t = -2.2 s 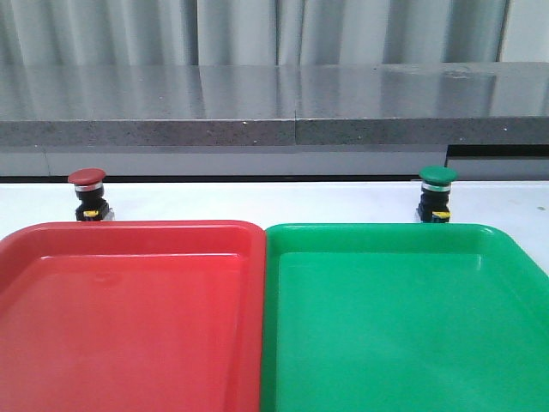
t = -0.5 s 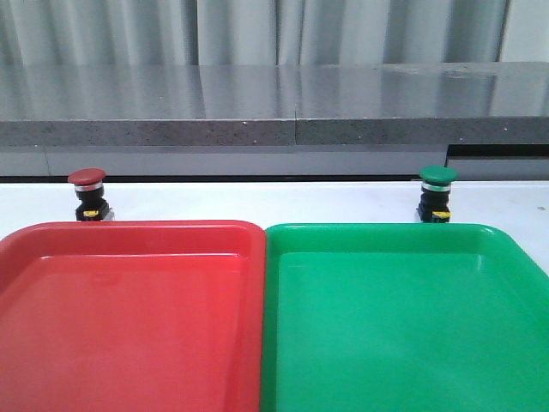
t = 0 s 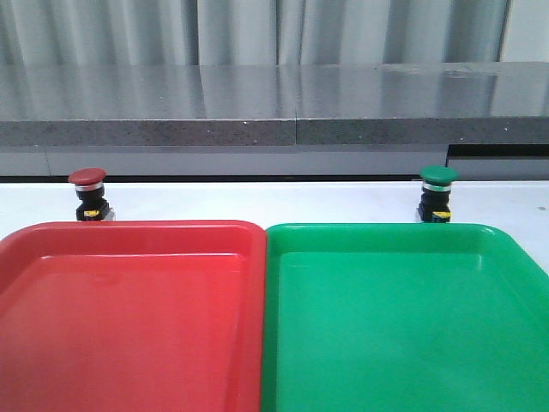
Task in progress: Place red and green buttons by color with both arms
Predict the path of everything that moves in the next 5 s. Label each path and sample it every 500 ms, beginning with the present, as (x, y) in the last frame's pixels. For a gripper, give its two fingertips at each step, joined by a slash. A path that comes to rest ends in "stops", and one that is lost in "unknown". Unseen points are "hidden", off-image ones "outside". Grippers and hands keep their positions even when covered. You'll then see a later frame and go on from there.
red push button: (91, 203) (91, 203) (91, 203) (91, 203) (90, 196) (87, 175) (86, 181) (97, 228) (106, 246) (111, 251) (111, 251)
robot's left gripper: outside (26, 88)/(91, 84) (69, 163)/(127, 162) (76, 203)/(132, 204) (92, 202)/(118, 202) (74, 134)/(103, 132) (87, 184)/(119, 180) (96, 226)/(128, 222) (107, 251)/(139, 248) (100, 260)/(166, 254) (47, 118)/(115, 103)

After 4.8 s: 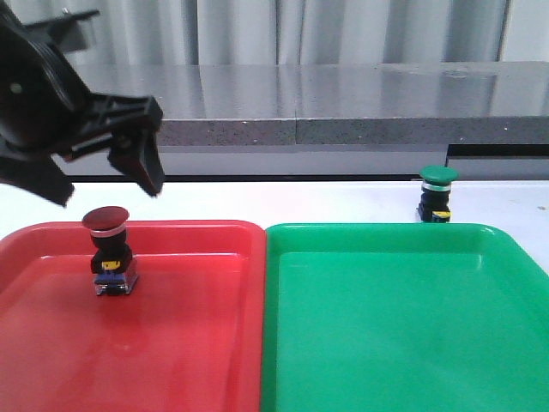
robot's left gripper: (94, 211)/(161, 202) outside outside stops

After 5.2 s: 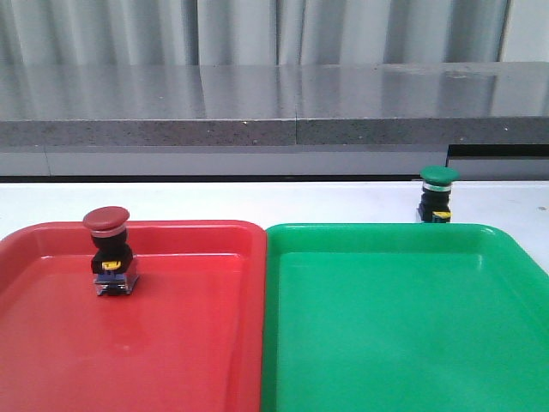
green push button: (436, 202) (436, 202) (436, 202) (436, 202) (436, 202) (437, 199) (434, 162) (422, 148) (416, 234) (414, 251) (413, 251)
robot's right gripper: outside outside (500, 74)/outside (402, 125)/(449, 128) (408, 164)/(453, 166) (415, 191)/(450, 192) (412, 142)/(442, 143) (388, 147)/(421, 148) (386, 229)/(422, 228) (381, 235)/(418, 234) (367, 211)/(423, 214)

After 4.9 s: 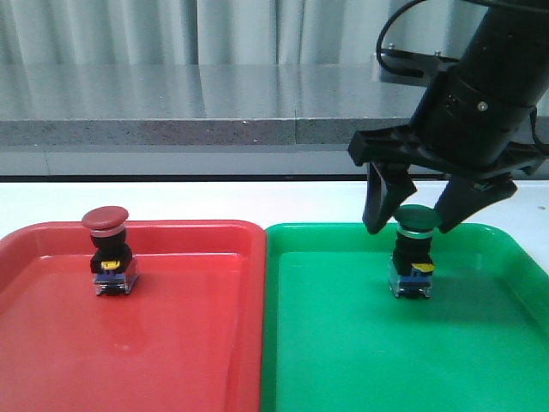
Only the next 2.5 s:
robot's right gripper: (369, 236)/(425, 237) (407, 52)/(467, 53) outside outside stops

